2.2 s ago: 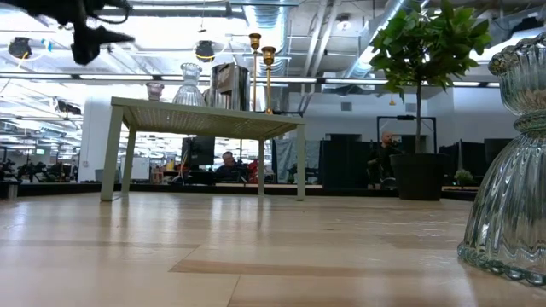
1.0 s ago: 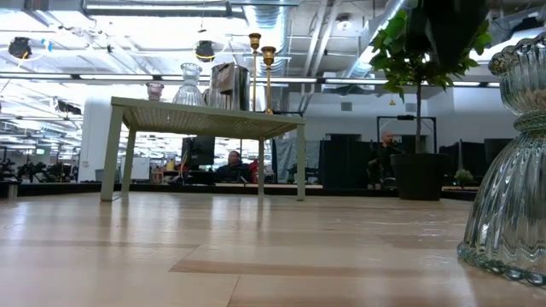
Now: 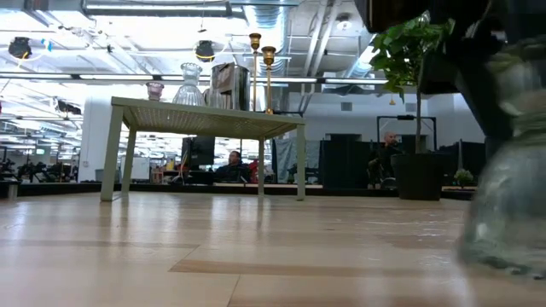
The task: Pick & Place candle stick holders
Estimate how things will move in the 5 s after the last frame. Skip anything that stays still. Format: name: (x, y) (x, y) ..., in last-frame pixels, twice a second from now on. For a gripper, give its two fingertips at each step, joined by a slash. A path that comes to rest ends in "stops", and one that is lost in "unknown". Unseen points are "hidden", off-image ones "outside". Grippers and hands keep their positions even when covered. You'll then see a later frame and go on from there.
ribbed clear glass candlestick holder: (534, 165) (460, 141) (385, 71) (351, 34) (347, 24) (348, 17) (349, 10) (341, 11) (331, 14) (323, 17) (319, 18)
right gripper: (507, 142)/(544, 128) (436, 107)/(476, 104) (376, 44)/(409, 45) (350, 7)/(374, 10) outside outside outside outside outside outside outside

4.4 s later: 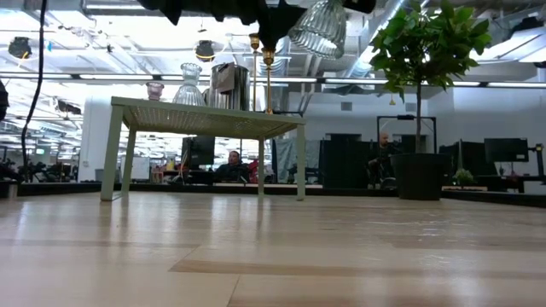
ribbed clear glass candlestick holder: (323, 17) (320, 18) (317, 19) (316, 22) (315, 26) (315, 31) (318, 34) (318, 19) hidden hidden hidden
left gripper: (317, 10)/(307, 0) (321, 10)/(314, 0) (325, 11)/(321, 0) (328, 12)/(327, 0) (332, 13)/(333, 0) (335, 15)/(339, 1) (337, 14)/(342, 2) (328, 3)/(331, 0) outside outside outside

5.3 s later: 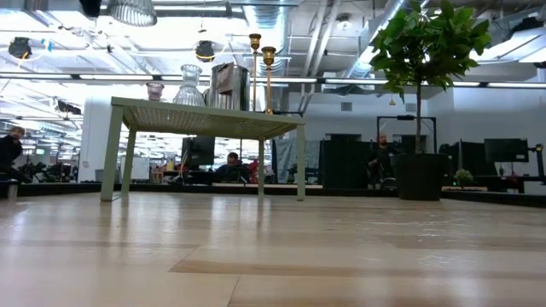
ribbed clear glass candlestick holder: (133, 1) (135, 3) (150, 37) (145, 48) (141, 58) (143, 69) (143, 73) (147, 80) stops
left gripper: outside outside (171, 38)/(176, 33) (158, 35)/(162, 30) (152, 45)/(157, 40) (155, 56)/(159, 52) (156, 62)/(160, 58) (159, 71)/(163, 67) (161, 76)/(165, 73) (162, 80)/(167, 77) (154, 81)/(164, 73)

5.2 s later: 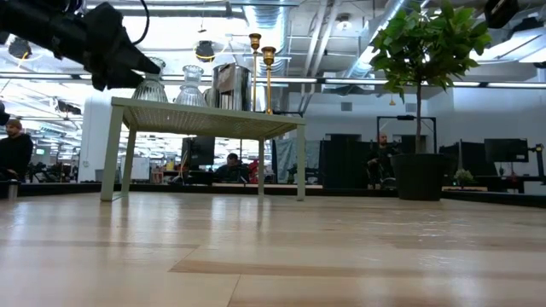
left gripper: (148, 81)/(161, 70) (136, 66)/(143, 46) (126, 29)/(128, 3) outside (130, 2)/(135, 0) (133, 7)/(137, 3) (89, 10)/(92, 5) (109, 7)/(113, 2) (105, 7)/(109, 2) (106, 11)/(110, 5) (108, 16)/(112, 11)
right gripper: outside outside outside (467, 14)/(470, 9) (473, 4)/(476, 2) (468, 3)/(472, 0) (455, 24)/(457, 19) (455, 61)/(457, 57) stops

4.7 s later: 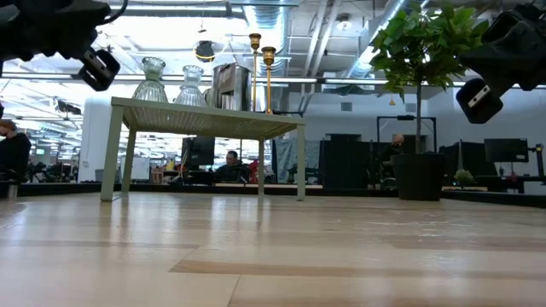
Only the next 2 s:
left gripper: (108, 14)/(112, 9) (108, 17)/(113, 12) (95, 12)/(99, 7) (87, 9)/(90, 3) (87, 9)/(90, 3)

